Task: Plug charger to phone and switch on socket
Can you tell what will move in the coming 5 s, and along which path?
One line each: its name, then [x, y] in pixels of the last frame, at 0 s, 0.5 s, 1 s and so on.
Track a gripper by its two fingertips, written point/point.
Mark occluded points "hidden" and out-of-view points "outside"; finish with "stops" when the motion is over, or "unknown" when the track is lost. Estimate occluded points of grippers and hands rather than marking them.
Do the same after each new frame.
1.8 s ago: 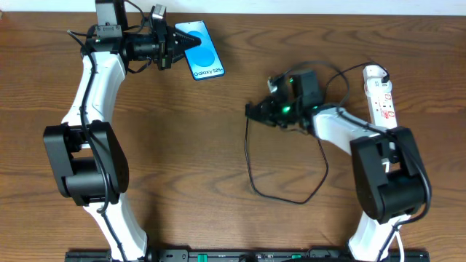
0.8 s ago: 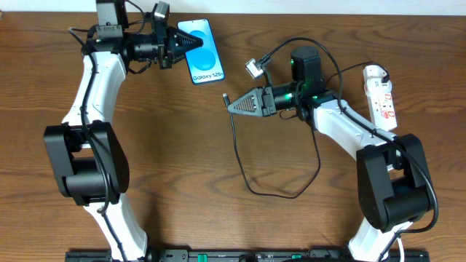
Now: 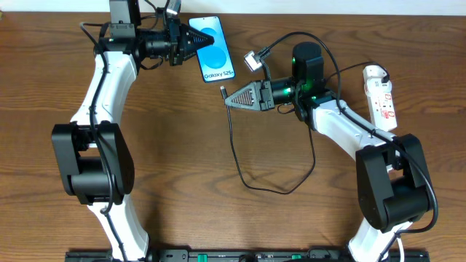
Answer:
blue-screen Galaxy phone: [212, 49] [212, 42] [211, 35] [218, 37] [221, 38] stops
robot's left gripper: [213, 42]/[213, 42] [213, 36]/[213, 35] [214, 29]/[214, 28] [220, 31]/[220, 30] [221, 31]/[221, 31] [225, 32]/[225, 32] stops
robot's right gripper: [224, 102]/[224, 102] [231, 95]/[231, 95] [232, 87]/[232, 87] [232, 87]/[232, 87] [232, 86]/[232, 86] [232, 87]/[232, 87] [232, 87]/[232, 87] [234, 86]/[234, 86] stops

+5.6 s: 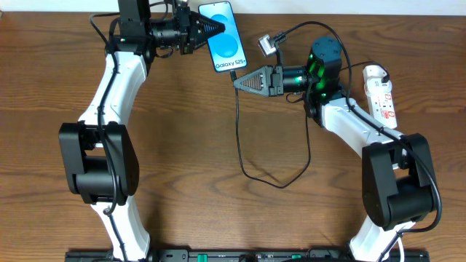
blue-screen Galaxy phone: [223, 36] [222, 36] [225, 40] [222, 60] [219, 85] [220, 97] [220, 106] [222, 106] [225, 110] stops
black charger cable: [291, 122] [291, 122] [290, 123] [290, 131] [290, 141] [291, 145] [291, 148] stops
robot's left gripper: [226, 32]/[226, 31] [225, 32]/[225, 31] [227, 35]/[227, 34] [225, 54]/[225, 53] [216, 86]/[217, 85] [222, 95]/[222, 95] [223, 101]/[224, 101] [225, 100]/[226, 100] [228, 105]/[229, 105] [226, 108]/[227, 107] [225, 108]/[226, 108]
robot's right gripper: [234, 82]/[234, 82] [234, 80]/[234, 80] [237, 78]/[236, 78] [240, 85]/[242, 91] [250, 91]/[263, 96] [261, 84]/[286, 88] [264, 86]/[289, 88] [265, 87]/[291, 89] stops

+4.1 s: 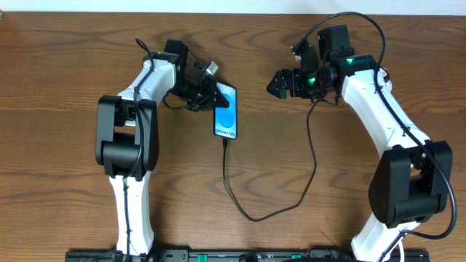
robot's left gripper: [228, 106]/[229, 106] [225, 108]/[226, 108] [225, 108]/[225, 108] [222, 109]/[225, 108] [219, 111]/[226, 108] [213, 111]/[223, 108] [203, 108]/[214, 106] [173, 102]/[187, 99] [155, 61]/[174, 58] [149, 63]/[178, 59] [147, 64]/[181, 59]
robot's right gripper: [267, 89]/[292, 90] [267, 89]/[292, 90] [267, 90]/[292, 90] [267, 90]/[292, 91] [267, 91]/[292, 92] [267, 91]/[293, 92] [267, 91]/[293, 92] [267, 92]/[293, 93] [301, 86]/[310, 87] [378, 80]/[379, 81] [404, 87]/[404, 87]

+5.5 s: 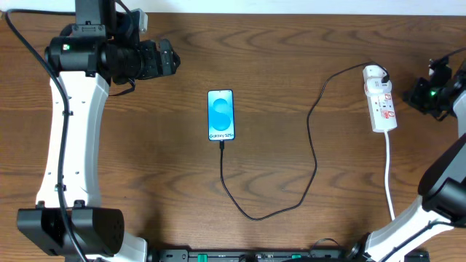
robot's right gripper: [400, 96]/[400, 96] [395, 93]/[395, 93] [391, 92]/[391, 92] [387, 95]/[387, 95] [386, 96]/[386, 96] [385, 94]/[385, 94] stops

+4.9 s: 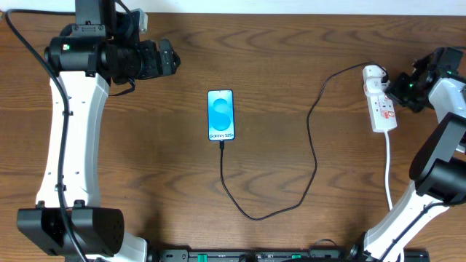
robot's right gripper: [383, 95]/[383, 95] [381, 97]/[381, 97] [386, 96]/[386, 96] [432, 61]/[437, 67] [370, 62]/[390, 62] [342, 95]/[379, 91] [344, 103]/[382, 100] [353, 83]/[396, 76] [345, 113]/[389, 104] [336, 141]/[380, 132] [334, 148]/[377, 142]

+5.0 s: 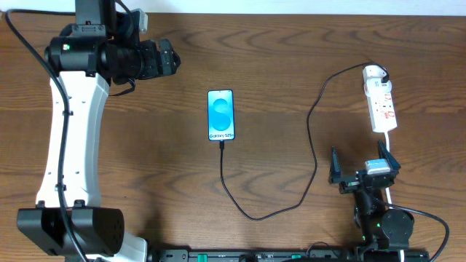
robot's left gripper: [147, 64]/[181, 59] [147, 64]/[181, 59] [147, 64]/[181, 59] [143, 63]/[178, 59] [116, 70]/[159, 74] [118, 112]/[162, 124] [128, 137]/[168, 149] [127, 144]/[166, 154] stops

